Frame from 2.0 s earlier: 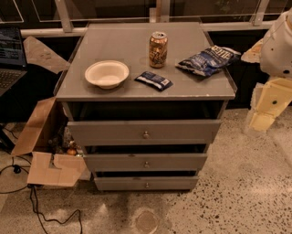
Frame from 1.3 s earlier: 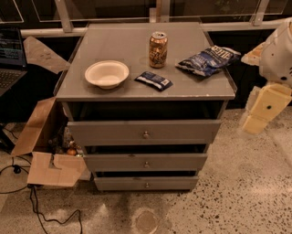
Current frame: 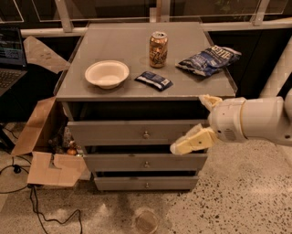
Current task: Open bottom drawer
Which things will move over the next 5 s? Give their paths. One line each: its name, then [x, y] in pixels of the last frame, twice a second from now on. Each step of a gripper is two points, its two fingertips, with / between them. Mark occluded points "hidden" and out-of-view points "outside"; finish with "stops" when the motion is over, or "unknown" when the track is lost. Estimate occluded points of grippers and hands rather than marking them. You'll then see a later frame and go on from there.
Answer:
robot gripper with yellow fingers: [200, 97]/[172, 150] [200, 97]/[171, 150] [197, 102]/[169, 155] [189, 115]/[161, 161] [183, 125]/[158, 163] [176, 133]/[158, 158] [167, 143]/[164, 147] [166, 143]/[164, 146] [162, 150]/[160, 153] [159, 163]/[158, 165] [157, 173]/[156, 175]

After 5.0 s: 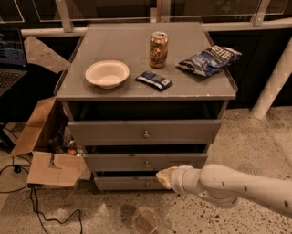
robot gripper with yellow fingers: [157, 173]/[156, 175] [159, 180]/[158, 182] [159, 181]/[158, 183] [158, 181]/[157, 183] [157, 179]/[156, 181] [164, 181]/[163, 182] [166, 181]/[165, 183] [171, 181]/[170, 182] [173, 180]/[172, 182] [174, 179]/[173, 181] [173, 177]/[172, 179]

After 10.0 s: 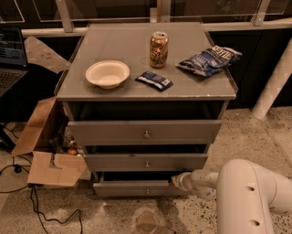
gray wooden drawer with knob: [146, 184] [146, 186] [146, 186] [146, 186] [146, 186] [146, 188] [146, 189] stops
robot gripper with yellow fingers: [172, 177]/[172, 179] [174, 180]/[174, 182] [175, 181]/[174, 183] [174, 181]/[173, 183] [172, 180]/[172, 182] [173, 182]/[173, 185] [174, 185]/[174, 187] [175, 188]/[174, 190] [174, 190]/[173, 192] [173, 189]/[173, 192] [172, 189]/[172, 191]

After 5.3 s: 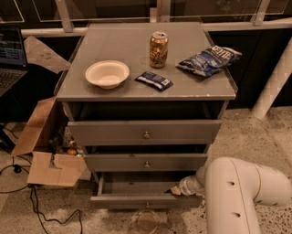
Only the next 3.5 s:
gray wooden drawer with knob: [146, 191] [146, 193] [146, 196] stops
robot gripper with yellow fingers: [171, 188]/[172, 191] [171, 192]/[172, 195] [172, 198]/[173, 201] [174, 201]/[175, 204] [174, 203]/[175, 206] [174, 203]/[175, 206] [172, 203]/[173, 206] [169, 204]/[170, 207]

